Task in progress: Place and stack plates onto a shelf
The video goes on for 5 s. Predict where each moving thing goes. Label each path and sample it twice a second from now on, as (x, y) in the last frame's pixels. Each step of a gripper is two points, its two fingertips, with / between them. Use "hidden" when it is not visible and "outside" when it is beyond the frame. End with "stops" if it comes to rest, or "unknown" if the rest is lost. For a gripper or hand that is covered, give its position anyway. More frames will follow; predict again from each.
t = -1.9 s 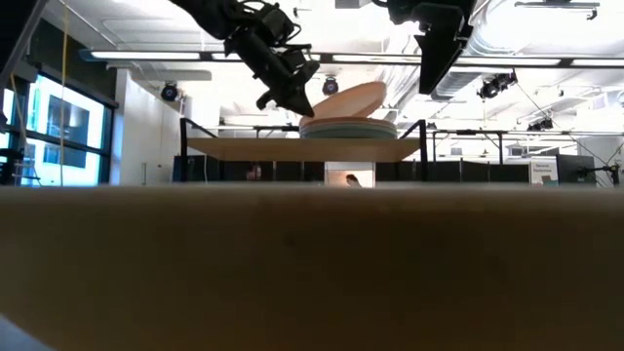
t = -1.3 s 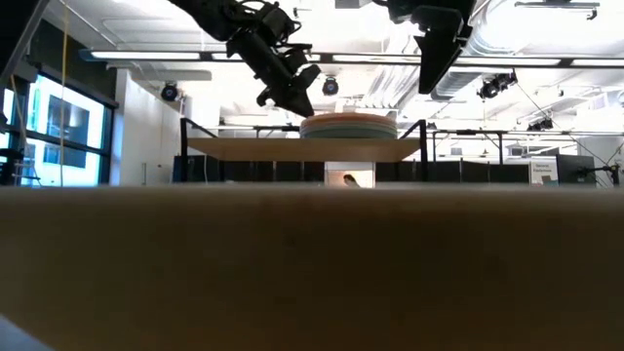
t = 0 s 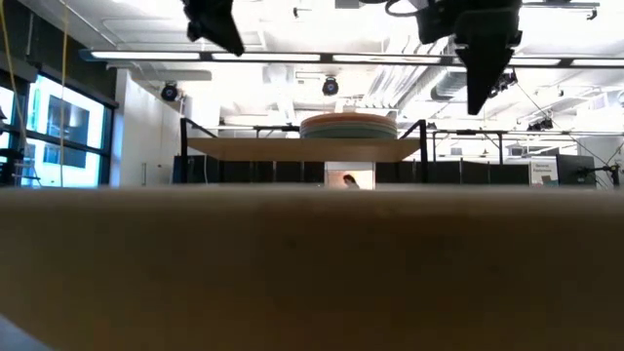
robot's left gripper: (240, 56)/(242, 53) (225, 98)/(225, 96) (227, 96)/(227, 94) (221, 96)/(221, 94) (221, 96)/(221, 94) (221, 96)/(221, 94) (221, 96)/(221, 94) (221, 96)/(221, 94) (222, 95)/(222, 93) (222, 95)/(222, 93) (215, 98)/(213, 95)
robot's right gripper: (471, 115)/(472, 115) (498, 106)/(500, 107) (524, 110)/(526, 113) (556, 168)/(557, 169) (551, 185)/(553, 186) (547, 204)/(549, 204) (548, 229)/(550, 226) (547, 238)/(548, 236) (552, 207)/(552, 207) (498, 136)/(498, 136) (481, 117)/(481, 117)

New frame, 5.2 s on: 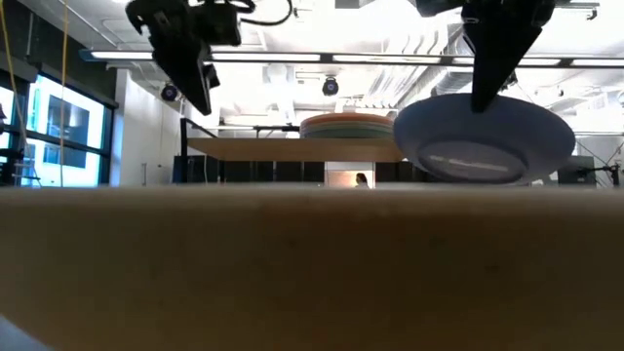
blue plate: (485, 139) (449, 137) (393, 94) (376, 76) (369, 74) (359, 71) (345, 58) (337, 54) (334, 55) (322, 65) (279, 96)
robot's left gripper: (208, 115)/(205, 112) (246, 118)/(242, 118) (267, 92)/(260, 95) (274, 80)/(266, 84) (274, 75)/(266, 79) (274, 75)/(266, 79) (274, 76)/(266, 79) (268, 78)/(267, 78) (269, 76)/(268, 76) (264, 80)/(264, 80) (232, 108)/(232, 108)
robot's right gripper: (476, 112)/(476, 112) (477, 112)/(477, 112) (440, 57)/(440, 57) (447, 48)/(447, 48) (441, 49)/(441, 49) (432, 53)/(432, 53) (409, 26)/(409, 26) (405, 23)/(405, 23) (406, 25)/(405, 25) (404, 22)/(388, 21) (430, 11)/(417, 12)

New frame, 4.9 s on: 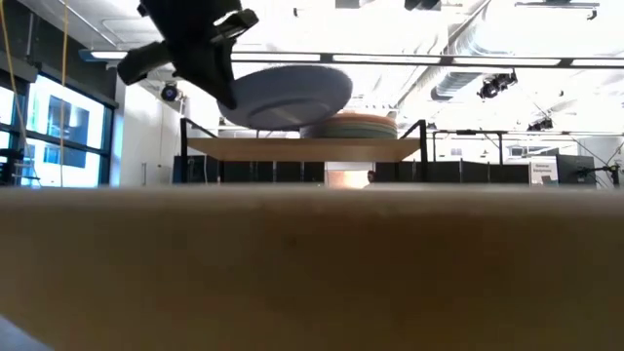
orange plate: (348, 122) (348, 122) (348, 122) (348, 122) (348, 122) (359, 121) (367, 121) stops
blue plate: (285, 98) (254, 89) (240, 98) (245, 114) (255, 126) (264, 120) (266, 119) (264, 127) (267, 130) stops
stack of pale green plates: (348, 132) (348, 132) (348, 132) (348, 132) (348, 132) (359, 132) (368, 132) stops
robot's left gripper: (238, 106)/(238, 106) (213, 92)/(213, 92) (200, 95)/(200, 95) (206, 109)/(206, 109) (212, 124)/(212, 124) (235, 114)/(235, 114) (232, 115)/(232, 115) (235, 131)/(235, 131) (239, 130)/(237, 131) (241, 122)/(235, 126) (238, 104)/(233, 109)
robot's right gripper: (425, 8)/(411, 9) (441, 18)/(427, 19) (440, 18)/(427, 19) (439, 17)/(426, 19) (439, 17)/(426, 18) (439, 17)/(426, 18) (440, 16)/(426, 18) (439, 15)/(425, 17) (439, 15)/(426, 17) (439, 15)/(426, 17) (432, 17)/(420, 18)

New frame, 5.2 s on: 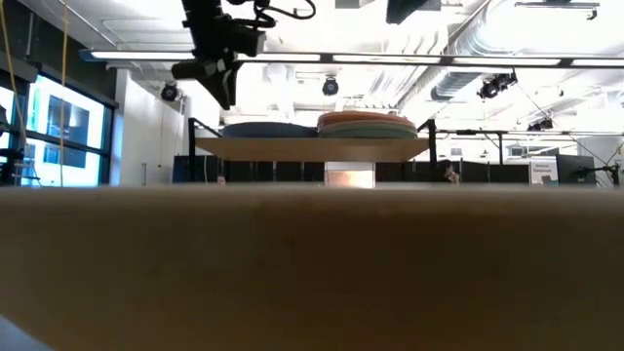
robot's left gripper: (232, 104)/(228, 108) (212, 79)/(207, 80) (186, 59)/(180, 58) (172, 71)/(166, 71) (172, 71)/(166, 71) (172, 71)/(166, 70) (172, 71)/(166, 70) (172, 71)/(166, 70) (171, 71)/(164, 70) (113, 79)/(102, 73) (40, 110)/(22, 104)
robot's right gripper: (397, 27)/(390, 26) (352, 65)/(354, 65) (341, 81)/(345, 82) (336, 118)/(339, 117) (334, 99)/(338, 100) (335, 113)/(338, 114) (342, 119)/(347, 119) (351, 123)/(355, 122) (353, 117)/(356, 116) (356, 88)/(359, 88) (361, 87)/(363, 88)

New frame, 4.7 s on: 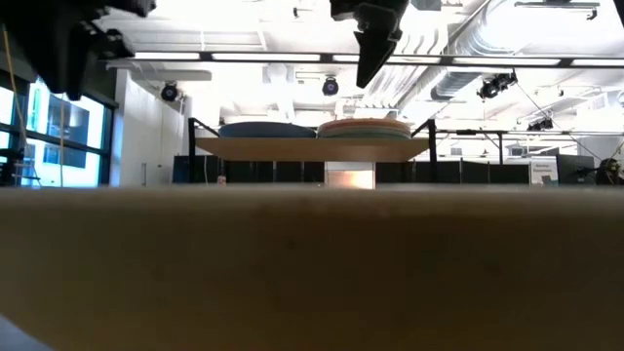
purple plate: hidden hidden hidden hidden hidden hidden hidden (24, 107) (122, 43) (219, 9) (262, 43)
robot's left gripper: (77, 101)/(62, 95) (11, 125)/outside outside outside outside outside outside (6, 160)/(6, 160) (143, 71)/(143, 71) (207, 14)/(207, 14) (234, 28)/(234, 28)
robot's right gripper: (360, 87)/(362, 87) (361, 87)/(363, 88) (361, 87)/(362, 88) (360, 87)/(361, 88) (360, 87)/(361, 88) (359, 87)/(361, 88) (359, 87)/(360, 87) (361, 83)/(362, 85) (373, 77)/(372, 79) (376, 61)/(375, 64) (379, 62)/(378, 65)

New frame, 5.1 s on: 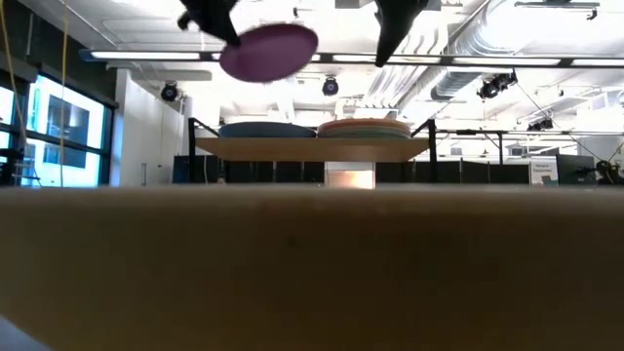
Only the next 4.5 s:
purple plate: (268, 53) (270, 88) (265, 102) (267, 115) (266, 123) stops
robot's left gripper: (237, 43)/(237, 43) (239, 80)/(239, 80) (236, 94)/(236, 94) (239, 109)/(239, 109) (238, 109)/(239, 109) (238, 108)/(240, 108) (222, 90)/(224, 90) (219, 75)/(219, 74) (214, 87)/(213, 86) (224, 75)/(223, 72)
robot's right gripper: (380, 63)/(380, 66) (383, 63)/(382, 67) (382, 63)/(382, 67) (382, 63)/(382, 67) (382, 63)/(382, 67) (383, 63)/(383, 67) (407, 55)/(404, 59) (475, 110)/(466, 110) (476, 89)/(469, 93) (468, 84)/(462, 89)

